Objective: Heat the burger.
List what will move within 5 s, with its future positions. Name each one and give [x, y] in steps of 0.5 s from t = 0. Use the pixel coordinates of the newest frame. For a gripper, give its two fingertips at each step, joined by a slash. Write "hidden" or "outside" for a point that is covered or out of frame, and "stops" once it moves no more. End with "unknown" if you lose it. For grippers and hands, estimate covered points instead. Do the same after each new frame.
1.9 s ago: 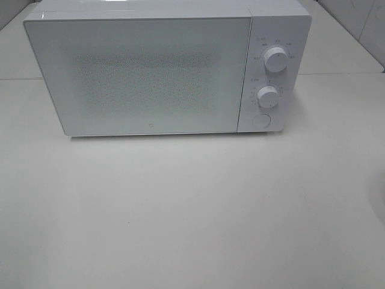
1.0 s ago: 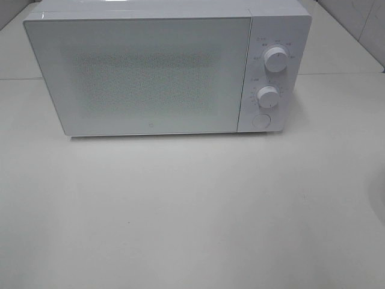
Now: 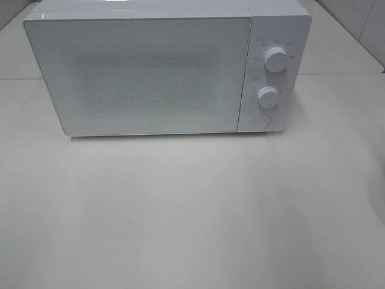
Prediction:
black robot gripper: outside outside outside outside outside [278, 126]/[279, 129] [268, 125]/[269, 129] [259, 121]/[260, 125] [259, 117]/[260, 120] [261, 117]/[262, 121] [258, 118]/[259, 122]

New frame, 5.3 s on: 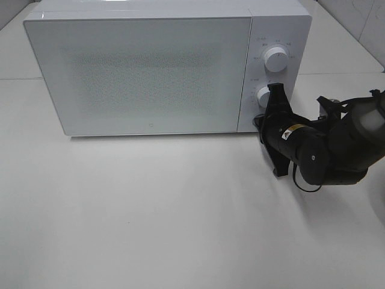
white microwave door: [144, 77] [144, 77] [142, 83] [128, 110] [99, 131] [94, 133] [90, 135] stops
black robot gripper: [256, 119]/[257, 122] [256, 119]/[257, 122] [256, 119]/[257, 122] [256, 119]/[257, 122] [256, 119]/[257, 122] [257, 119]/[258, 123] [258, 120]/[259, 123] [263, 123]/[264, 127] [271, 128]/[273, 132] [303, 139]/[310, 138] [335, 150]/[346, 145]

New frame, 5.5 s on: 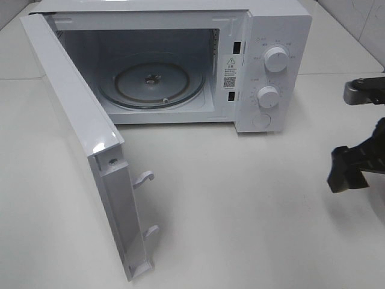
pink plate: hidden hidden hidden hidden hidden hidden hidden [377, 169] [367, 171] [339, 165] [298, 157]
burger: hidden hidden hidden hidden hidden hidden hidden hidden [360, 135] [322, 131] [275, 127]
black robot gripper: [367, 161]/[383, 152] outside outside outside outside outside outside outside outside [379, 170]/[380, 182] [344, 165]/[346, 176]

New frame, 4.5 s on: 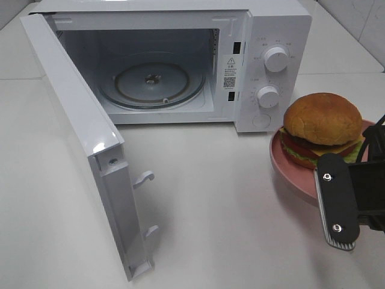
pink plate: [339, 165] [298, 157] [260, 148] [227, 132] [202, 117] [184, 105] [166, 96] [154, 92] [146, 86] [139, 81] [133, 76]
burger: [322, 131] [275, 127] [233, 121] [203, 108] [180, 93] [162, 80] [147, 72] [136, 69] [128, 64] [122, 61] [118, 58]
black robot gripper: [379, 170]/[380, 182] [344, 165]/[346, 176] [308, 155]/[311, 166] [271, 138]/[274, 148] [241, 120]/[244, 131] [219, 108]/[221, 118] [198, 99]/[201, 109] [182, 93]/[185, 102] [171, 87]/[173, 96] [160, 80]/[162, 89] [150, 75]/[152, 84]

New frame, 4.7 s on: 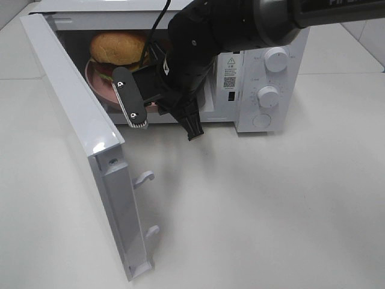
pink plate: [136, 78] [131, 75] [133, 74] [141, 76] [145, 77] stops
burger: [120, 60] [116, 57] [119, 56] [127, 57] [132, 58] stops
black robot gripper: [155, 77]/[158, 86] [146, 74]/[149, 83] [146, 73]/[149, 82] [152, 75]/[154, 84] [155, 76]/[157, 86] [155, 72]/[157, 89] [155, 68]/[158, 92] [156, 69]/[160, 96] [161, 68]/[165, 96] [176, 73]/[183, 106] [207, 90]/[212, 131]

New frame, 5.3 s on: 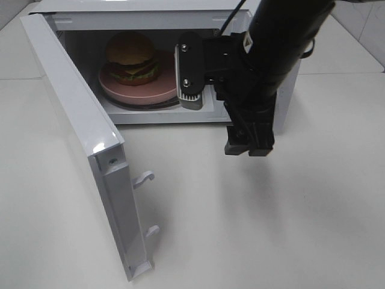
black robot gripper: [229, 102]/[231, 148] [302, 113]/[301, 173] outside outside outside outside outside outside outside outside outside

